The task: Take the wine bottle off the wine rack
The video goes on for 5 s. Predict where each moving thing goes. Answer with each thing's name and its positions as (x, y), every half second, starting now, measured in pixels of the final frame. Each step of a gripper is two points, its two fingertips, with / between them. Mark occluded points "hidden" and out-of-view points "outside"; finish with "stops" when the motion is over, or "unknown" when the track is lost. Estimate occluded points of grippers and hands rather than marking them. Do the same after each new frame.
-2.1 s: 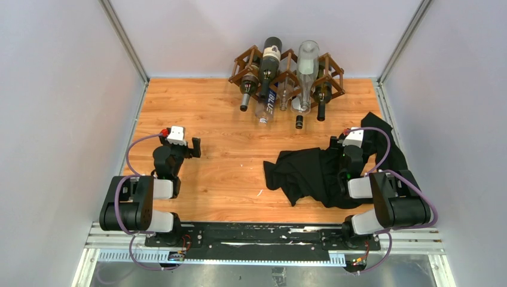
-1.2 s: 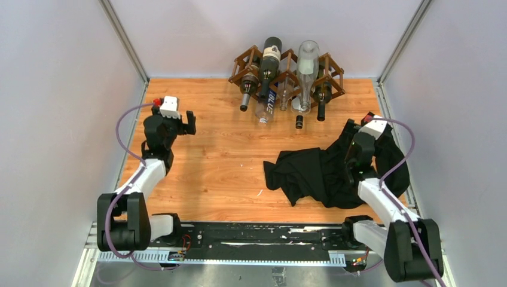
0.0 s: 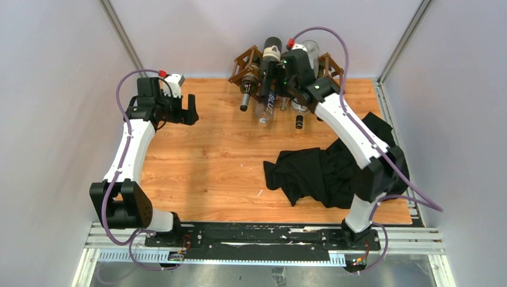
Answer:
dark green wine bottle with white label: (269, 64) (269, 64) (269, 63) (270, 62) (276, 69) (267, 82) (243, 115) (222, 147) (217, 157) (218, 152) (217, 138)
robot's left gripper: (177, 113)/(198, 117) (185, 117)/(204, 123) (189, 119)/(207, 125) (193, 119)/(210, 127) (195, 117)/(212, 127) (195, 112)/(212, 127) (198, 118)/(206, 144) (204, 134)/(204, 158) (206, 142)/(203, 161) (206, 134)/(209, 153) (200, 121)/(211, 140)
robot's right gripper: (265, 86)/(286, 89) (255, 88)/(273, 90) (257, 91)/(270, 94) (260, 87)/(266, 90) (267, 98)/(273, 100) (268, 113)/(274, 114) (254, 149)/(259, 147) (240, 177)/(245, 173) (236, 186)/(240, 181) (232, 174)/(245, 162) (251, 142)/(270, 127)

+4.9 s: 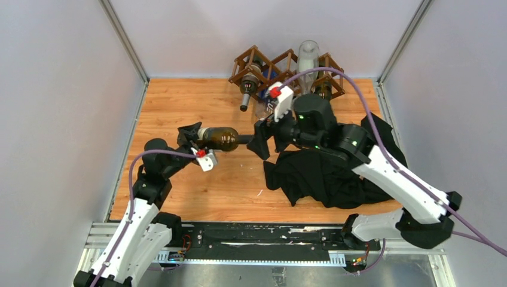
dark green wine bottle with white label: (217, 139) (216, 130) (216, 125) (220, 133) (231, 144) stops
robot's left gripper: (202, 123)/(211, 142) (208, 120)/(221, 139) (216, 131)/(227, 149) (216, 135)/(228, 157) (214, 133)/(227, 155) (212, 135)/(226, 155) (206, 138)/(222, 155) (206, 137)/(221, 155) (210, 126)/(224, 142) (222, 113)/(235, 126) (232, 118)/(237, 122)
robot's right gripper: (247, 145)/(266, 130) (244, 130)/(262, 113) (214, 117)/(228, 101) (214, 114)/(219, 109) (218, 123)/(223, 118) (216, 125)/(221, 120) (219, 128)/(224, 123) (219, 132)/(228, 123) (227, 135)/(245, 119) (256, 141)/(276, 129) (260, 140)/(281, 129)

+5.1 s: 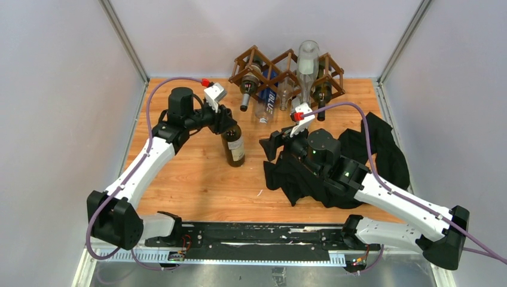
dark green wine bottle with white label: (232, 143) (220, 124) (217, 102) (216, 86) (216, 82) stops
large clear glass bottle: (307, 71) (307, 71) (307, 71) (307, 71) (307, 71) (307, 71) (307, 71) (307, 71) (307, 71) (307, 74) (306, 87)
robot's left gripper: (232, 117)/(237, 122) (223, 105)/(229, 109) (214, 77)/(220, 80) (213, 58)/(218, 61) (212, 57)/(218, 60) (203, 49)/(222, 56) (188, 53)/(209, 62) (181, 91)/(201, 100) (190, 110)/(207, 121) stops
robot's right gripper: (260, 139)/(281, 129) (265, 137)/(282, 129) (273, 131)/(289, 124) (282, 125)/(300, 120) (287, 121)/(305, 118) (288, 108)/(311, 107) (298, 93)/(320, 95) (293, 97)/(312, 100) (298, 93)/(306, 96) (298, 95)/(306, 98) (299, 111)/(307, 114)

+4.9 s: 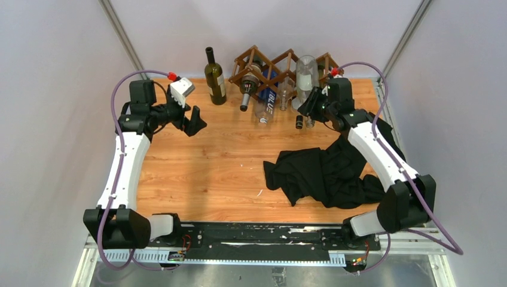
large clear glass bottle: (307, 86) (301, 97) (258, 129) (235, 154) (230, 169) (230, 169) (233, 163) (232, 133) (231, 129) (229, 132) (230, 139)
robot's left gripper: (191, 109)/(207, 123) (193, 109)/(206, 131) (211, 129)/(213, 156) (214, 141)/(210, 165) (216, 149)/(210, 172) (216, 147)/(212, 169) (215, 141)/(217, 161) (210, 125)/(222, 146) (218, 134)/(231, 155) (221, 139)/(232, 159) (221, 141)/(233, 163)
robot's right gripper: (299, 109)/(307, 112) (295, 123)/(302, 125) (262, 156)/(270, 154) (249, 179)/(256, 175) (247, 194)/(253, 187) (243, 191)/(252, 180) (255, 157)/(271, 141) (272, 142)/(291, 127) (239, 125)/(257, 111) (230, 110)/(240, 103) (226, 105)/(233, 101)

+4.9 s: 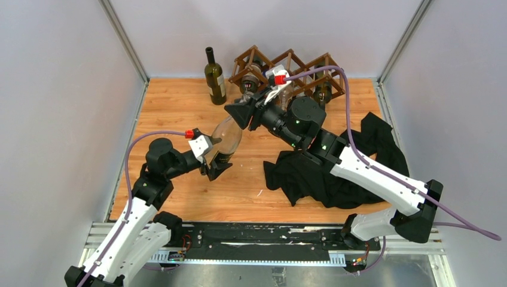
large clear glass bottle: (228, 136) (240, 154) (228, 162) (229, 163) (230, 163) (217, 137) (203, 109) (198, 95) (193, 83) (192, 81) (191, 79)
robot's left gripper: (221, 141)/(232, 162) (224, 135)/(236, 157) (227, 132)/(239, 152) (230, 136)/(237, 148) (228, 138)/(232, 143) (218, 116)/(223, 121) (206, 78)/(212, 83) (189, 69)/(196, 72) (188, 55)/(195, 57) (182, 48)/(193, 51) (172, 48)/(193, 55)
robot's right gripper: (226, 105)/(233, 100) (227, 126)/(234, 121) (217, 132)/(224, 127) (210, 134)/(217, 129) (217, 125)/(233, 113) (243, 120)/(261, 110) (254, 124)/(274, 116) (268, 116)/(289, 111) (278, 117)/(299, 115) (286, 115)/(309, 115) (277, 103)/(300, 104)

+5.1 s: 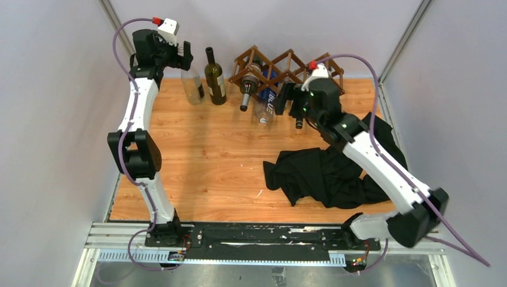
dark wine bottle with tan label: (250, 82) (250, 82) (250, 82) (249, 83) (251, 88) (255, 97) (259, 109) (263, 118) (258, 131) (242, 155) (237, 165)
olive wine bottle with black neck: (322, 92) (322, 92) (322, 92) (321, 85) (322, 82) stops
robot's left gripper: (171, 49)/(192, 56) (165, 87)/(186, 93) (177, 108)/(195, 112) (178, 111)/(196, 115) (181, 114)/(199, 119) (190, 117)/(207, 125) (201, 118)/(217, 128) (200, 117)/(216, 128) (208, 125)/(219, 145) (228, 144)/(226, 171) (239, 156)/(233, 181)
robot's right gripper: (274, 101)/(296, 102) (245, 95)/(265, 97) (238, 102)/(255, 105) (242, 99)/(247, 101) (246, 106)/(252, 107) (252, 112)/(257, 115) (255, 124)/(260, 126) (259, 137)/(264, 139) (265, 156)/(272, 157) (254, 170)/(261, 169) (249, 181)/(256, 180)

